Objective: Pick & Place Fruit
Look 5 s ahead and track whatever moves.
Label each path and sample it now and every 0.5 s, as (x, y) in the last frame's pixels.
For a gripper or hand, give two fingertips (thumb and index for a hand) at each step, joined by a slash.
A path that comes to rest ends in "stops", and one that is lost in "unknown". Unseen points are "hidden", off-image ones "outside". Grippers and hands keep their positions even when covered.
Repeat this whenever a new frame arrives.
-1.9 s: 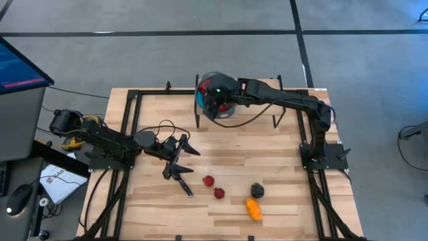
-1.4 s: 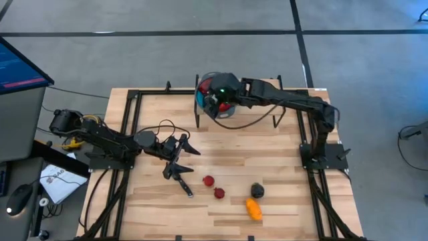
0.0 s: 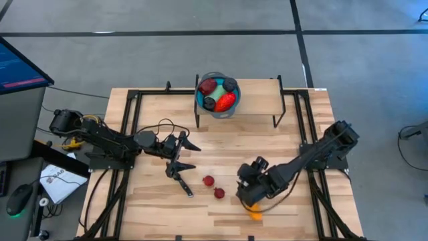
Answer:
dark mangosteen with green cap: hidden hidden (257, 191) hidden (241, 171) (223, 166) (214, 157) (211, 151) (211, 153) (209, 152) (205, 155)
robot's left gripper: (201, 151)/(196, 167) (201, 151)/(196, 167) (201, 150)/(197, 166) (201, 150)/(197, 166) (201, 150)/(197, 166) (202, 145)/(199, 157) (202, 142)/(199, 156) (216, 145)/(214, 159) (218, 151)/(216, 160) (216, 149)/(213, 161) (210, 144)/(208, 157)
robot's right gripper: (238, 181)/(245, 169) (267, 199)/(270, 184) (258, 201)/(264, 188) (246, 188)/(252, 177) (241, 176)/(246, 167) (220, 174)/(225, 163) (212, 159)/(216, 149) (210, 158)/(215, 147) (211, 159)/(216, 148) (216, 167)/(222, 151) (228, 174)/(237, 164)

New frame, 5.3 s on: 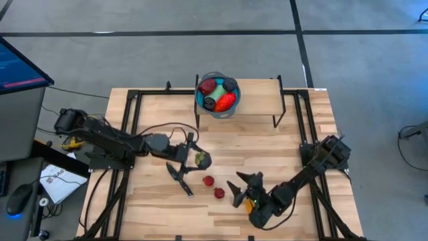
dark mangosteen with green cap: (203, 159) (205, 169) (205, 168) (206, 161) (207, 158) (208, 158) (208, 158) (208, 158) (208, 157) (209, 157) (219, 156)
robot's left gripper: (210, 155)/(207, 168) (211, 165)/(207, 178) (211, 164)/(207, 177) (212, 161)/(209, 174) (213, 155)/(211, 167) (213, 153)/(212, 165) (212, 152)/(212, 165) (212, 152)/(212, 164) (212, 152)/(212, 165) (212, 152)/(212, 165) (211, 148)/(210, 167)
robot's right gripper: (227, 180)/(236, 172) (226, 185)/(233, 172) (214, 184)/(217, 169) (208, 166)/(213, 152) (216, 167)/(224, 154) (217, 170)/(228, 158) (218, 177)/(229, 165) (208, 162)/(219, 151) (203, 161)/(212, 149) (204, 161)/(210, 150) (213, 158)/(219, 150)

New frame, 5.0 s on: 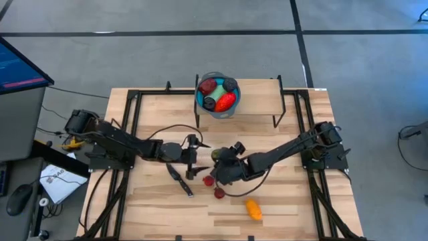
dark mangosteen with green cap: (219, 156) (231, 157) (221, 127) (221, 89) (219, 87) (218, 92) stops
robot's left gripper: (211, 148)/(210, 167) (204, 145)/(203, 164) (195, 146)/(196, 163) stops
robot's right gripper: (213, 158)/(219, 150) (225, 158)/(233, 152) (216, 137)/(223, 128) (218, 86)/(226, 80) (213, 90)/(221, 84) (210, 93)/(221, 84) (215, 91)/(228, 81) (221, 140)/(230, 126) (234, 198)/(238, 183) (251, 215)/(258, 201) (252, 209)/(262, 199)

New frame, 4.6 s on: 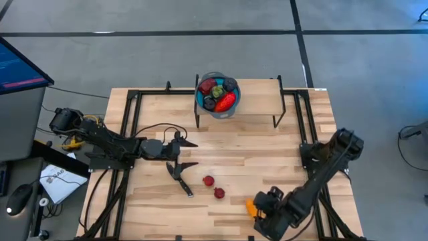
orange oblong fruit: (253, 209) (253, 209) (253, 209) (252, 208) (231, 173) (227, 109) (226, 98) (227, 101) (226, 103) stops
robot's right gripper: (254, 217)/(260, 203) (251, 209)/(261, 198) (247, 215)/(258, 202) (245, 210)/(251, 203) (223, 177)/(229, 168) (214, 105)/(223, 99) (214, 96)/(223, 93) (213, 95)/(225, 90) (213, 91)/(225, 85) (216, 105)/(227, 93) (228, 178)/(234, 162)

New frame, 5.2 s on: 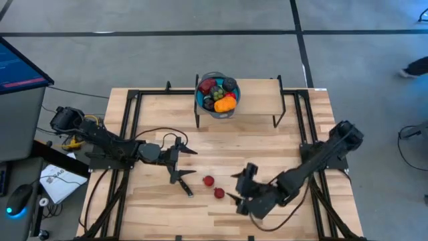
human hand: outside outside outside (406, 45)/(396, 44) (391, 89)/(380, 87) (398, 129)/(387, 125) (398, 159)/(387, 154) (393, 183)/(381, 177) (394, 207)/(381, 200) (411, 227)/(399, 217) outside
robot's left gripper: (198, 154)/(196, 171) (195, 165)/(191, 181) (192, 166)/(189, 182) (196, 173)/(194, 189) (207, 179)/(204, 195) (209, 177)/(206, 192) (210, 174)/(208, 189) (206, 178)/(206, 187) (203, 149)/(203, 154) (202, 137)/(201, 144) (205, 167)/(202, 183)
robot's right gripper: (227, 191)/(232, 175) (224, 190)/(229, 176) (226, 178)/(230, 167) (219, 182)/(223, 170) (223, 193)/(225, 180) (224, 195)/(226, 182) (224, 195)/(226, 182) (225, 197)/(228, 184) (225, 194)/(229, 181) (227, 196)/(231, 183) (229, 197)/(232, 184)

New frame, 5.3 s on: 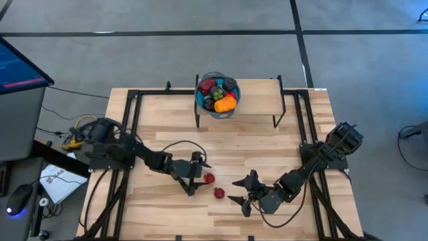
small red pomegranate: (209, 178) (205, 177) (202, 174) (202, 146) (200, 108) (200, 94) stops
robot's left gripper: (211, 168)/(209, 183) (211, 171)/(209, 183) (205, 177)/(203, 185) (207, 152)/(207, 163) (200, 89)/(205, 98) (203, 89)/(209, 99) (200, 83)/(207, 94) (200, 91)/(203, 95) (202, 92)/(202, 92) (196, 134)/(196, 134) (187, 164)/(187, 164)
robot's right gripper: (228, 197)/(232, 184) (228, 196)/(232, 184) (228, 196)/(232, 184) (227, 192)/(231, 180) (225, 189)/(230, 178) (225, 190)/(230, 178) (226, 190)/(230, 178) (225, 190)/(230, 178) (226, 190)/(230, 179) (225, 196)/(227, 183) (219, 188)/(224, 177)

